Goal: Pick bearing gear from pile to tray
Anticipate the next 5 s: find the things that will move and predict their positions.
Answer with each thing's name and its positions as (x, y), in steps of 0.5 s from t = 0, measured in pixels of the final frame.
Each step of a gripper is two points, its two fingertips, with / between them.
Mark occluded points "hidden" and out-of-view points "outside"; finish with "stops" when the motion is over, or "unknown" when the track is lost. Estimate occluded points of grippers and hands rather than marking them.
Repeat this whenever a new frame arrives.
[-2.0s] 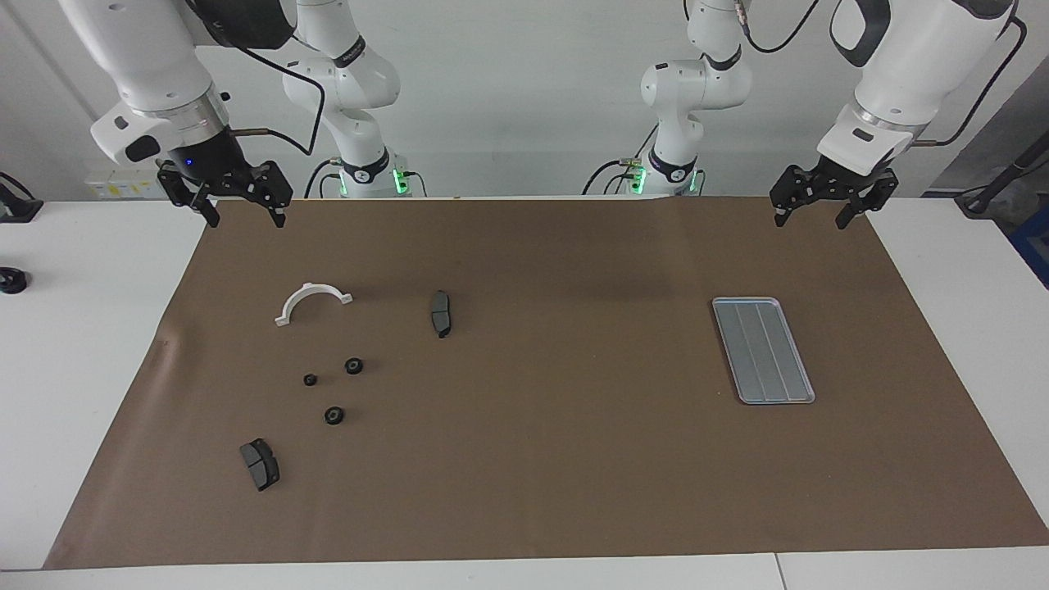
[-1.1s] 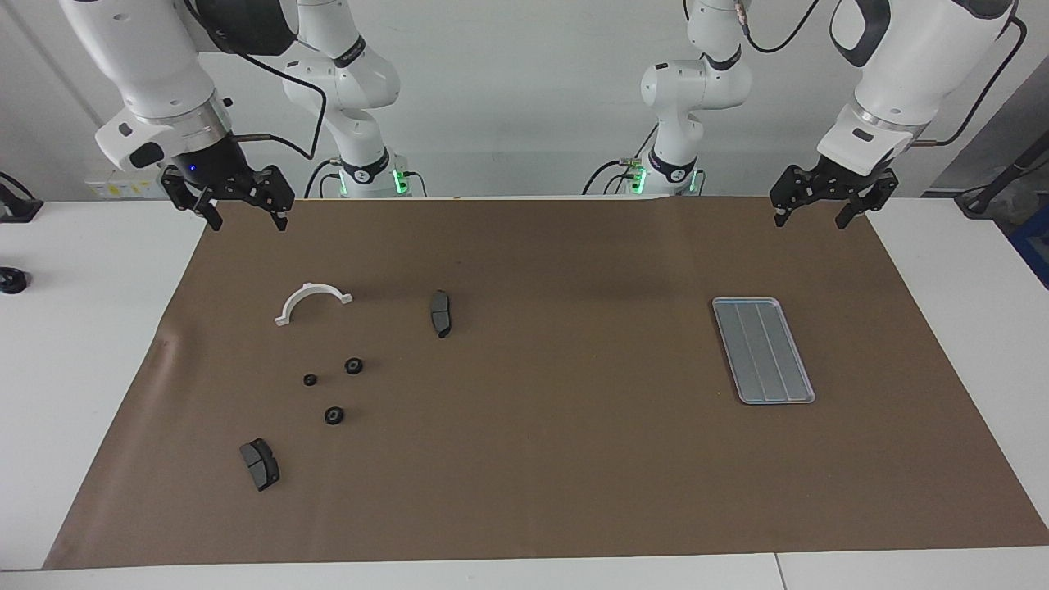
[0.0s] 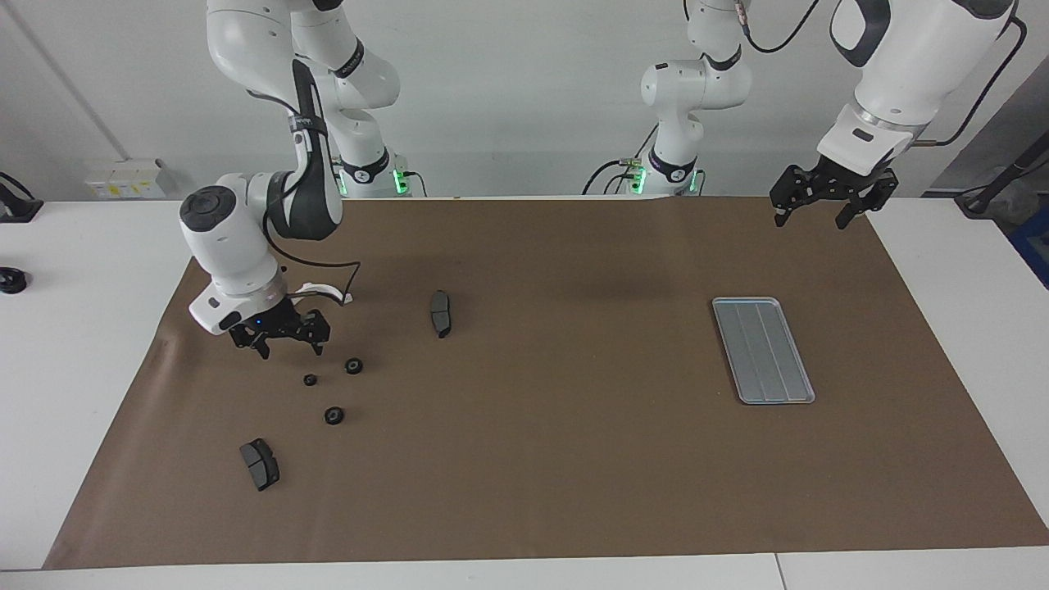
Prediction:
small black bearing gear: (310, 380) (310, 380) (310, 380) (310, 380) (308, 378) (307, 374) (370, 350) (449, 326) (512, 314) (539, 325) (550, 329)
robot's right gripper: (269, 357)/(318, 354) (278, 374)/(325, 371) (291, 381)/(319, 380) (296, 383)/(317, 381) (299, 383)/(314, 382) (299, 380)/(312, 379) (354, 348)/(368, 348) (443, 325)/(456, 326) (508, 316)/(520, 317) (536, 328)/(547, 329) (545, 331)/(556, 332)

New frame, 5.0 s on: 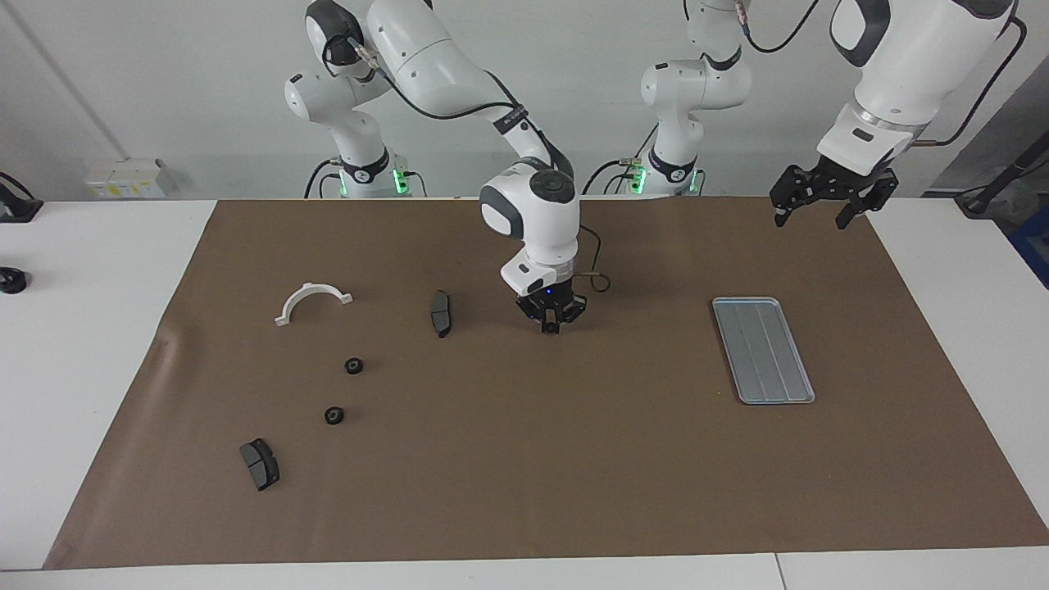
small black bearing gear: (551, 329) (551, 331) (551, 331) (551, 331) (551, 331) (551, 331) (551, 331) (551, 331) (553, 330) (617, 331) (705, 348)
black bearing gear: (352, 365) (352, 365) (352, 365) (352, 365) (352, 365) (352, 365) (352, 365) (352, 365) (357, 363) (422, 346) (521, 333)
robot's left gripper: (783, 222)/(840, 223) (782, 223)/(838, 222) (761, 226)/(817, 224) (658, 268)/(711, 272) (597, 304)/(647, 309) (555, 330)/(600, 336) (538, 337)/(581, 342) (531, 333)/(570, 334) (546, 335)/(557, 335) (599, 328)/(610, 327) (701, 353)/(713, 352)
robot's right gripper: (545, 331)/(556, 332) (526, 333)/(562, 337) (427, 341)/(478, 347) (315, 378)/(367, 365) (329, 374)/(374, 357) (332, 369)/(372, 353) (337, 369)/(369, 356) (345, 367)/(361, 361) (348, 365)/(365, 360) (404, 344)/(422, 343) (513, 332)/(530, 333)

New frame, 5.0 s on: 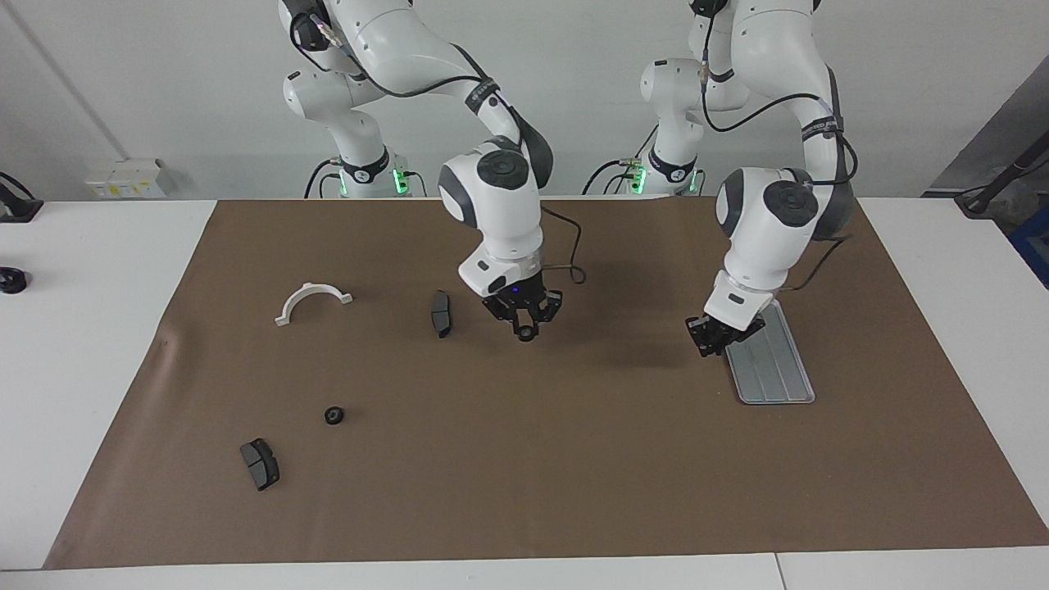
small black bearing gear: (710, 349) (748, 354) (763, 372) stops
black bearing gear: (526, 333) (548, 346) (551, 357) stops
robot's left gripper: (705, 354)/(717, 352) (754, 367)/(765, 366) (761, 376)/(772, 376) (754, 376)/(775, 376) (730, 350)/(772, 352) (631, 342)/(670, 343) (566, 352)/(602, 352) (547, 362)/(583, 363) (540, 363)/(575, 365) (538, 359)/(571, 361) (547, 361)/(563, 361)
robot's right gripper: (517, 332)/(534, 333) (541, 351)/(557, 352) (527, 354)/(560, 357) (436, 358)/(487, 361) (336, 393)/(390, 384) (311, 422)/(362, 411) (312, 421)/(356, 411) (317, 414)/(351, 406) (320, 413)/(348, 407) (328, 412)/(344, 408) (345, 402)/(361, 399)

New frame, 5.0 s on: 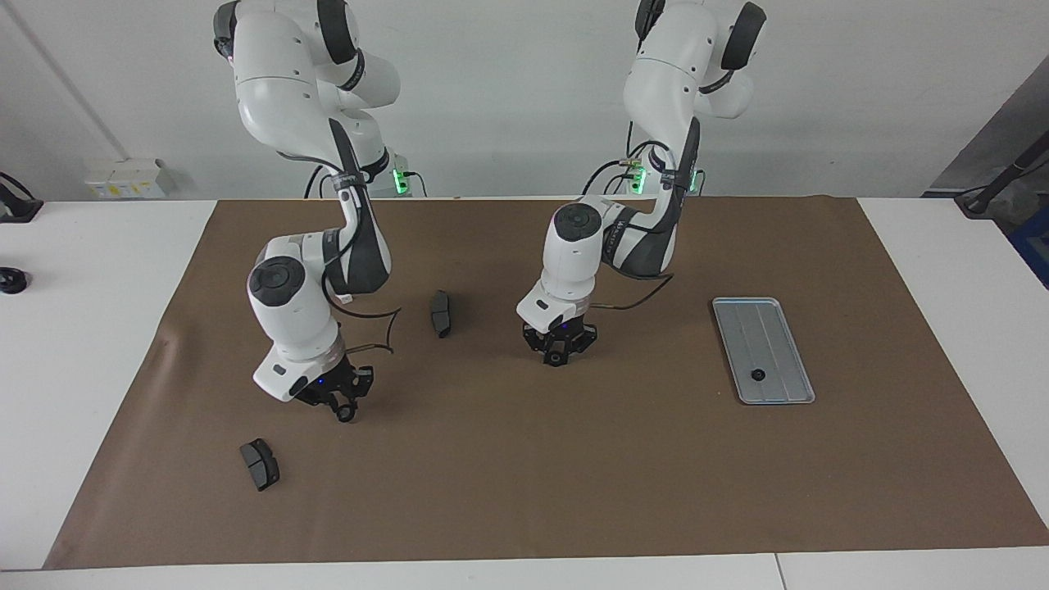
black bearing gear: (554, 357) (581, 344) (697, 330) (737, 333) (747, 333) stops
black bearing gear: (344, 413) (385, 376) (499, 348) (541, 351) (557, 356) stops
robot's left gripper: (547, 361)/(563, 361) (586, 345)/(602, 344) (696, 334)/(712, 332) (746, 343)/(762, 341) (744, 334)/(759, 333) (734, 332)/(772, 329) (686, 329)/(734, 331) (588, 334)/(634, 334) (542, 353)/(581, 352) stops
robot's right gripper: (341, 404)/(358, 402) (388, 366)/(404, 366) (496, 341)/(511, 342) (551, 345)/(566, 346) (549, 346)/(573, 347) (496, 358)/(544, 363) (377, 336)/(431, 343) (269, 273)/(328, 279) (196, 223)/(256, 228) (224, 219)/(284, 223) (224, 219)/(284, 222)

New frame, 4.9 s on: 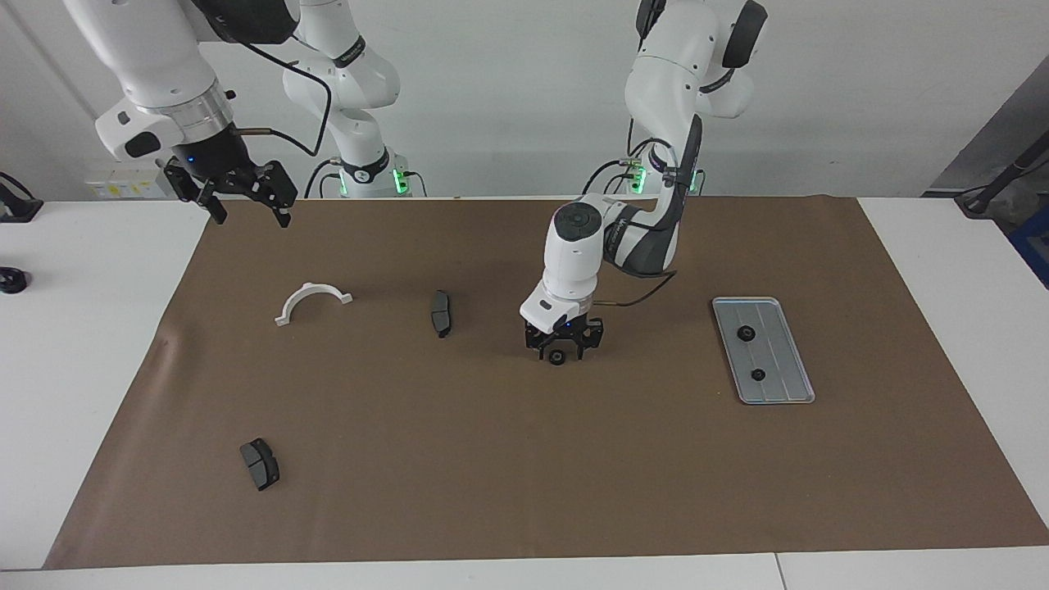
black bearing gear: (557, 357) (557, 357) (557, 357) (560, 356) (573, 353) (629, 344) (743, 341) (772, 353) stops
robot's left gripper: (542, 358)/(577, 357) (547, 360)/(570, 360) (547, 362)/(569, 362) (550, 361)/(567, 361) (569, 357)/(586, 356) (662, 339)/(679, 338) (739, 345)/(757, 345) (769, 357)/(785, 356) (763, 362)/(785, 361) (755, 351)/(802, 350) (778, 287)/(834, 286)

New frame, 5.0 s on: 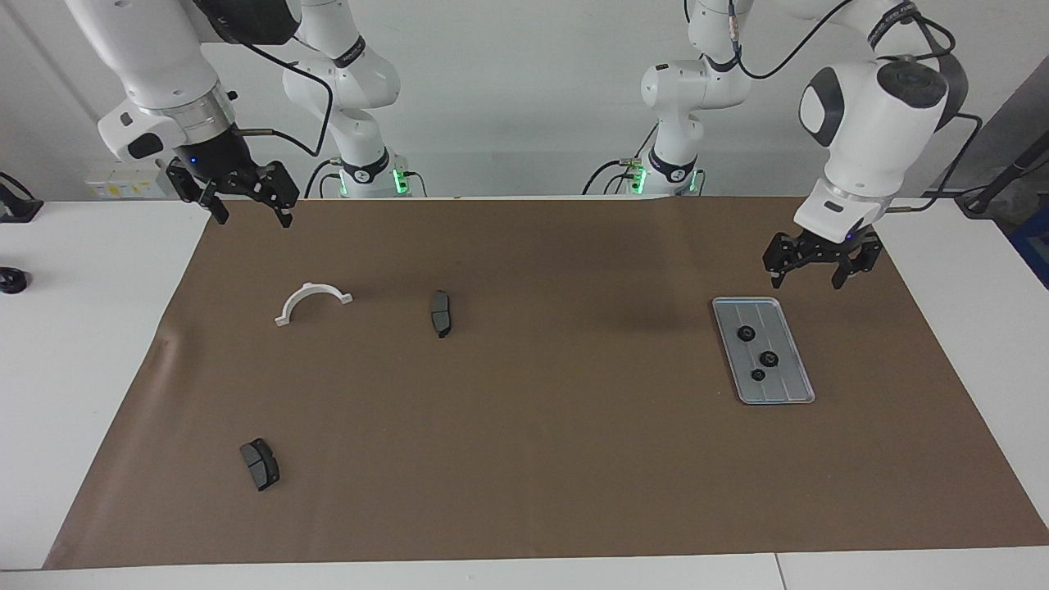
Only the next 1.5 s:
robot's left gripper: (780, 283)/(837, 283) (791, 233)/(851, 234) (777, 218)/(835, 221) (784, 221)/(842, 223)

